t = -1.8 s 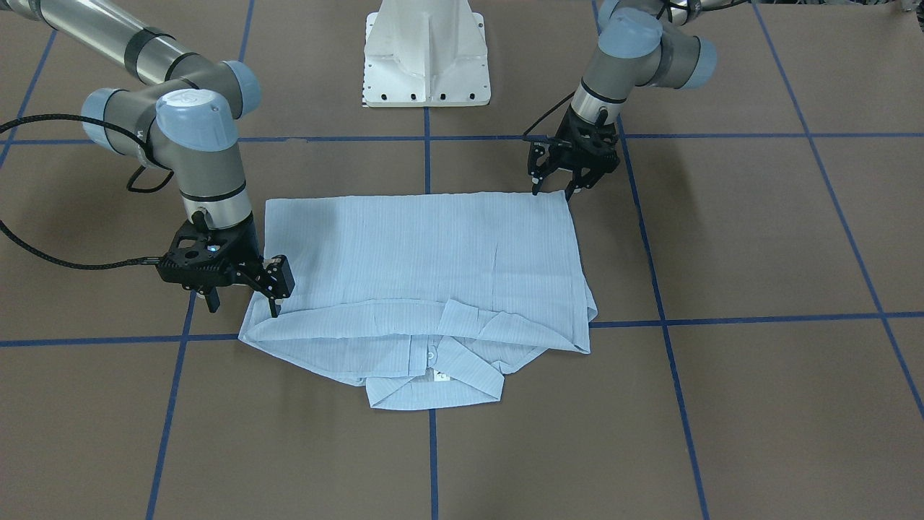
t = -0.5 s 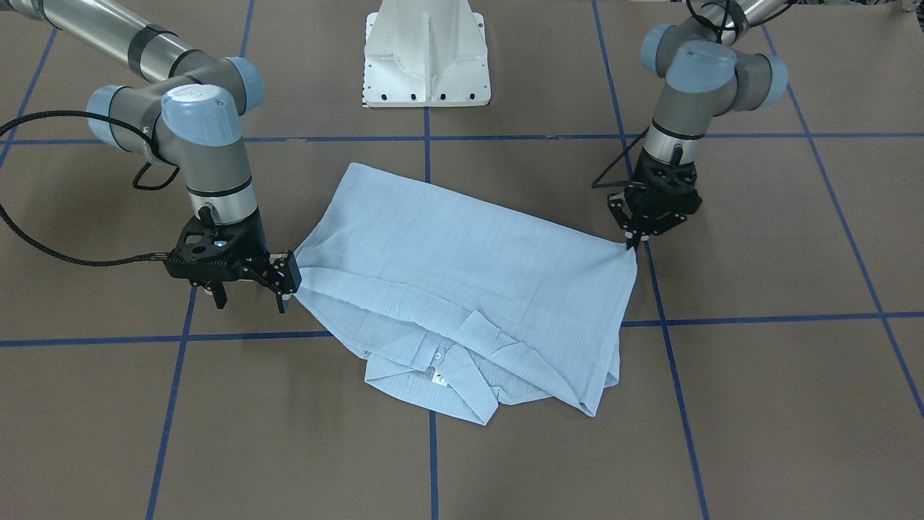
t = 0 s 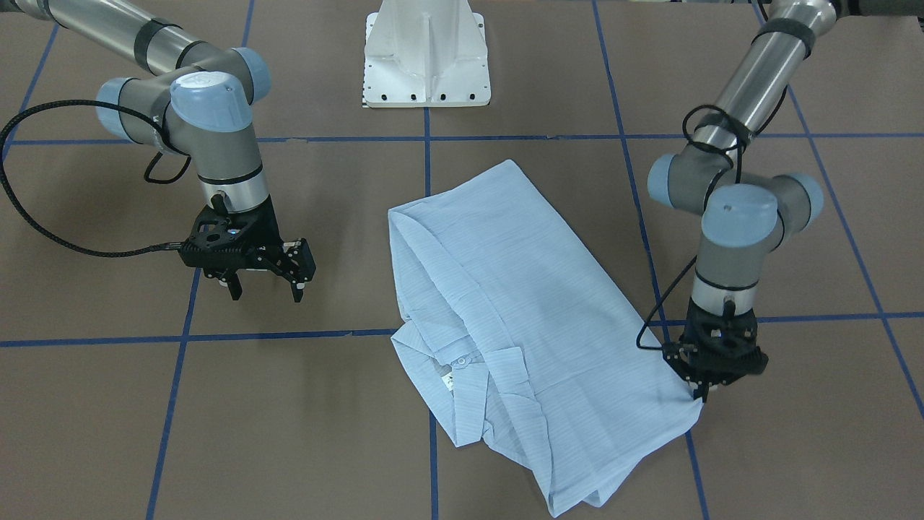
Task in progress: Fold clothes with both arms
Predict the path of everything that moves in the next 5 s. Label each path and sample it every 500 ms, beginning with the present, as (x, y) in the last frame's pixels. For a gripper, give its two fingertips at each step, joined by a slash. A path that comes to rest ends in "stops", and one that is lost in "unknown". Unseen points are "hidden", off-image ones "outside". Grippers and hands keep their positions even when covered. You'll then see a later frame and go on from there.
light blue shirt: (524, 339) (529, 348) (534, 356) stops
robot's left gripper: (696, 371)/(695, 371) (691, 465)/(684, 464) (727, 446)/(674, 430) (743, 410)/(680, 390) (740, 405)/(678, 385) stops
robot's right gripper: (296, 300)/(240, 299) (318, 282)/(263, 281) (374, 264)/(321, 260) (421, 290)/(378, 281) (420, 307)/(392, 301) (426, 320)/(400, 315) (423, 328)/(400, 323) (419, 330)/(398, 326) (409, 330)/(409, 330) (413, 335)/(413, 335) (425, 339)/(414, 335)

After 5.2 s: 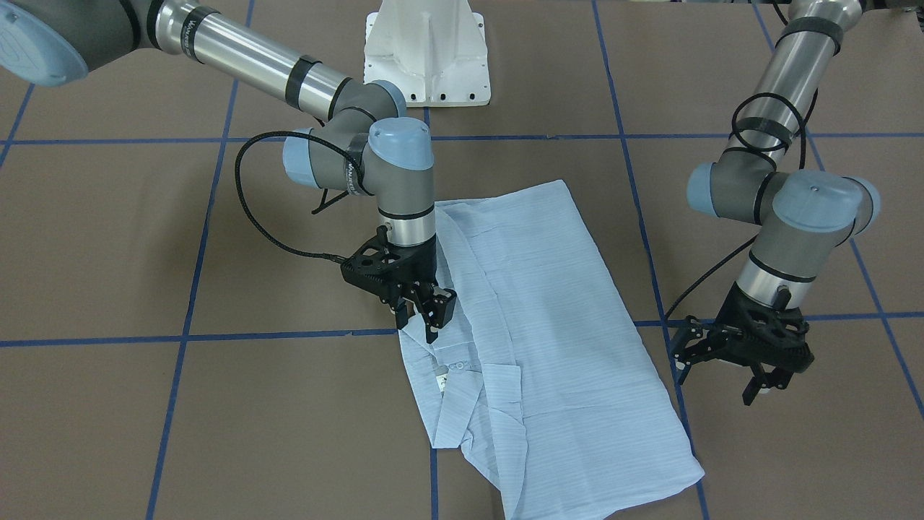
light blue shirt: (537, 363) (537, 363) (537, 363) (525, 358) (501, 348) (477, 339) (468, 337) (463, 337) stops
robot's right gripper: (430, 341)/(405, 330) (425, 343)/(397, 328) (423, 342)/(396, 328) (421, 339)/(406, 330) (395, 312)/(393, 311) (355, 275)/(353, 274) (342, 279)/(340, 279) (353, 281)/(331, 276) (412, 248)/(358, 242) (440, 231)/(381, 239) (426, 215)/(374, 221)

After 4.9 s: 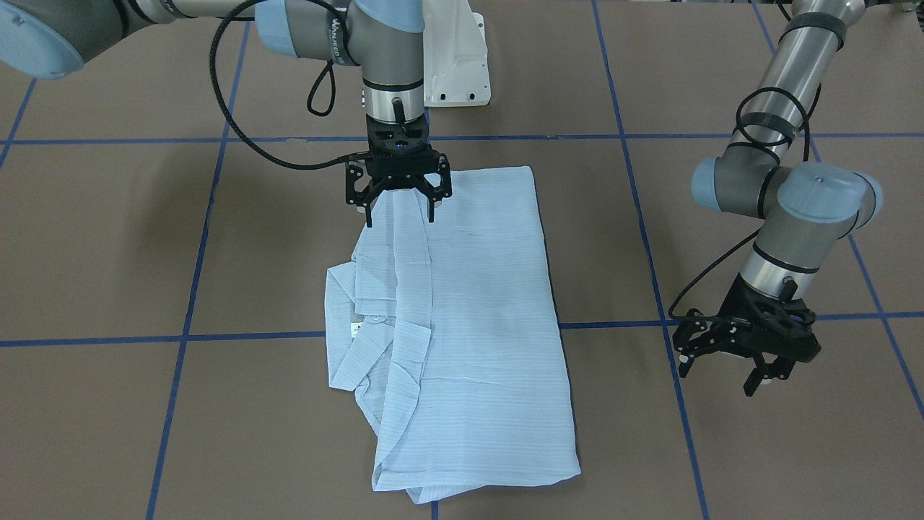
robot's left gripper: (744, 391)/(684, 374) (746, 386)/(687, 368) (747, 385)/(688, 368) (746, 385)/(687, 368) (747, 385)/(687, 368) (746, 385)/(687, 368) (746, 385)/(686, 367) (746, 384)/(687, 367) (743, 383)/(684, 365) (703, 318)/(651, 299) (609, 206)/(563, 192)
robot's right gripper: (426, 217)/(372, 221) (446, 217)/(402, 225) (434, 211)/(400, 219) (422, 206)/(395, 213) (419, 203)/(394, 209) (414, 203)/(393, 209) (381, 211)/(380, 211) (324, 197)/(317, 198) (356, 210)/(310, 218) (376, 206)/(320, 215) (370, 192)/(315, 202)

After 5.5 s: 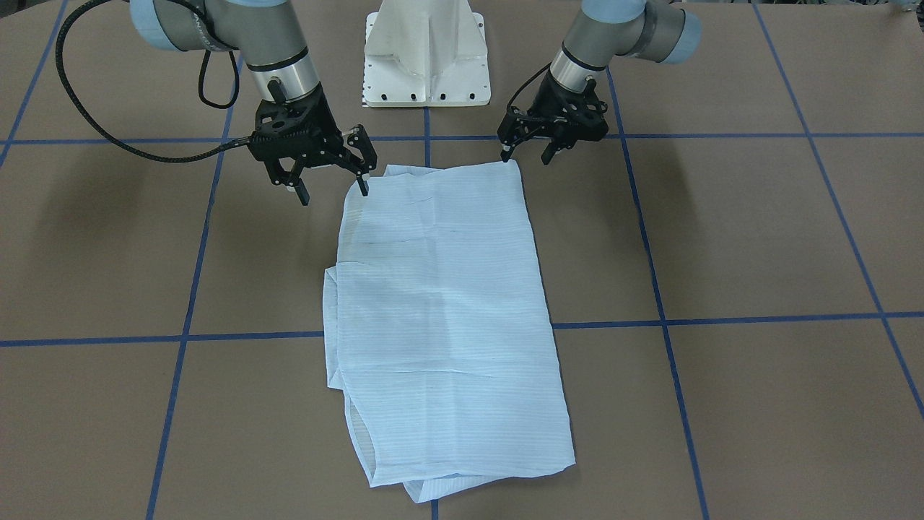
robot's left gripper: (549, 166)/(509, 162) (519, 169)/(492, 169) (523, 174)/(497, 175) (524, 176)/(499, 177) (513, 178)/(505, 179) stops
robot's right gripper: (364, 195)/(310, 204) (364, 196)/(309, 204) (365, 195)/(310, 203) (366, 194)/(311, 203) (367, 193)/(312, 201) (383, 179)/(334, 181) (403, 167)/(360, 156) (415, 182)/(376, 165) (415, 179)/(379, 161) (413, 177)/(384, 163) (412, 179)/(387, 167)

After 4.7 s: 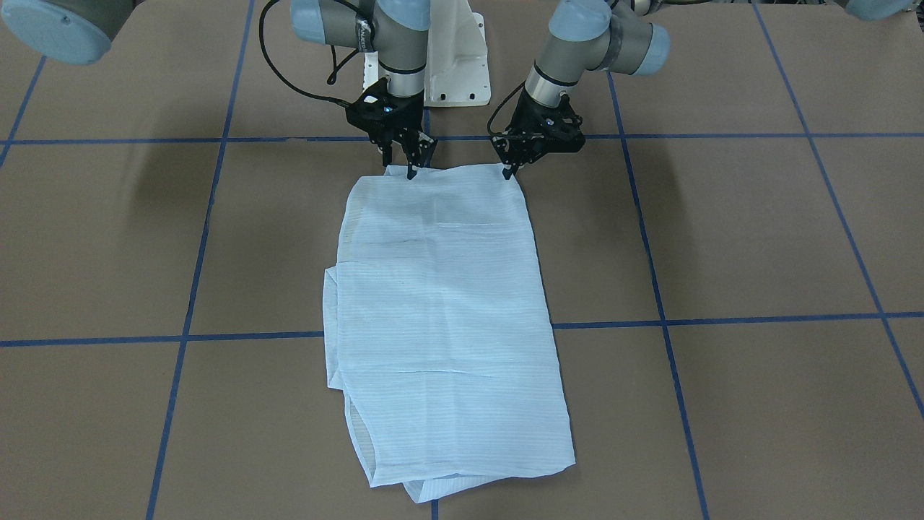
light blue shirt: (445, 331) (445, 331) (445, 331) (445, 331) (445, 331) (445, 331) (444, 330) (442, 324) (440, 319) (438, 303) (431, 251)
robot's left gripper: (507, 178)/(507, 178) (507, 178)/(507, 178) (507, 178)/(507, 178) (507, 178)/(507, 178) (507, 178)/(507, 178) (507, 177)/(507, 177) (507, 177)/(506, 177) (506, 177)/(505, 177) (502, 176)/(502, 176) (491, 146)/(491, 146) (482, 82)/(482, 82)
robot's right gripper: (411, 178)/(388, 166) (412, 180)/(387, 167) (413, 183)/(388, 170) (409, 189)/(392, 179) (409, 191)/(390, 180) (412, 190)/(387, 175) (408, 187)/(392, 178) (400, 184)/(399, 183) (398, 183)/(398, 183) (388, 145)/(388, 145) (380, 98)/(379, 98)

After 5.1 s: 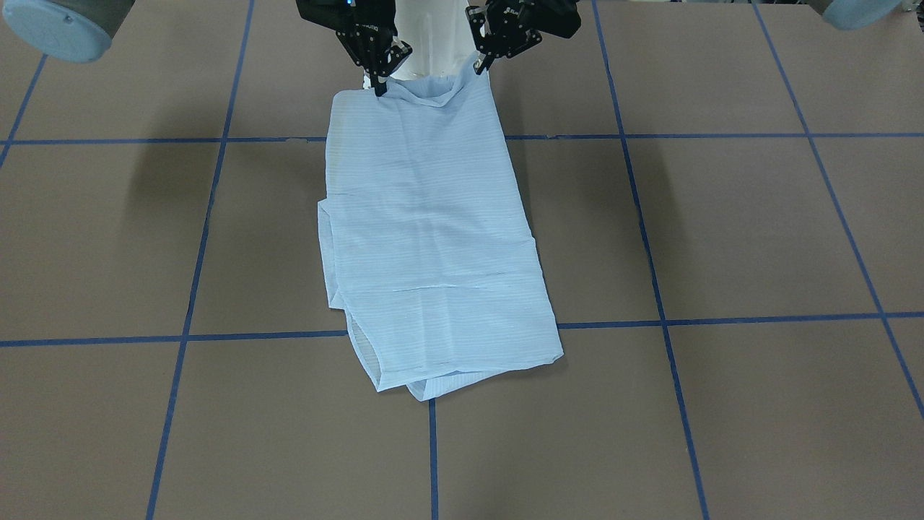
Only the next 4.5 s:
light blue shirt: (430, 243) (435, 264) (439, 285) (441, 297) (442, 304) (443, 306) (446, 309) stops
robot's left gripper: (481, 78)/(480, 78) (487, 98)/(487, 98) (532, 194)/(532, 194) (551, 269)/(551, 269) (558, 307)/(558, 307) (567, 343)/(567, 343) (575, 342)/(552, 343) (621, 280)/(564, 269) (706, 203)/(643, 189) (871, 177)/(797, 159)
robot's right gripper: (380, 96)/(379, 96) (382, 131)/(382, 131) (391, 209)/(391, 208) (422, 278)/(422, 278) (428, 321)/(428, 321) (432, 343)/(431, 343) (470, 349)/(428, 337) (453, 337)/(391, 326) (235, 308)/(160, 314) outside

